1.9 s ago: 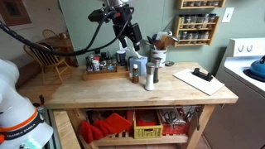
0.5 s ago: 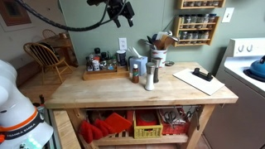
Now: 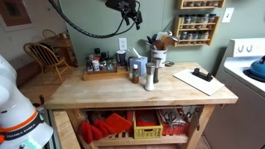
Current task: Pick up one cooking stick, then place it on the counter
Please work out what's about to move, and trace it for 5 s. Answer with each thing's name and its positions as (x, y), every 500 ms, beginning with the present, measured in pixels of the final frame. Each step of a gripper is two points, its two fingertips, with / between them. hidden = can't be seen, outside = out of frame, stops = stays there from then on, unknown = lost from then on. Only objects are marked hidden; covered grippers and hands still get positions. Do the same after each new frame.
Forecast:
dark wooden spoon: (159, 52) (159, 52) (159, 52) (159, 52) (159, 52) (159, 52) (159, 52) (158, 50) (158, 48) (158, 46) (158, 37)
gripper: (138, 29)/(129, 25) (152, 33)/(145, 29) (154, 33)/(147, 29) (151, 34)/(146, 29) (152, 38)/(149, 33) (156, 41)/(155, 36) (159, 45)/(158, 40) (159, 44)/(159, 43) (158, 43)/(158, 42) (158, 37)/(158, 36) (157, 27)/(157, 26)

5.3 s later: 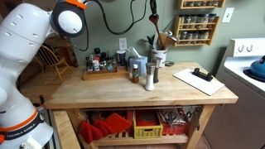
dark wooden spoon: (157, 30) (156, 24) (153, 23) (148, 25) (141, 35) (140, 44) (140, 54) (139, 56) (137, 59) (138, 61) (140, 65)
gripper: (156, 19)/(156, 18) (155, 13)/(155, 12) (151, 9)/(151, 8) (146, 11)/(147, 11) (140, 20)/(141, 20) (143, 33)/(143, 33) (145, 43)/(145, 42) (146, 47)/(145, 46) (145, 51)/(145, 50) (147, 54)/(147, 53) (149, 61)/(147, 57)

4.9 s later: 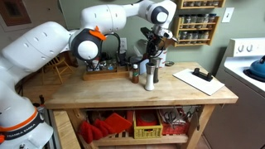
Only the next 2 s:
dark wooden spoon: (139, 64) (143, 68) (146, 71) (148, 74) (149, 75)
gripper: (149, 59)/(147, 57) (151, 61)/(147, 55) (152, 58)/(148, 53) (155, 49)/(151, 45) (156, 38)/(152, 35)

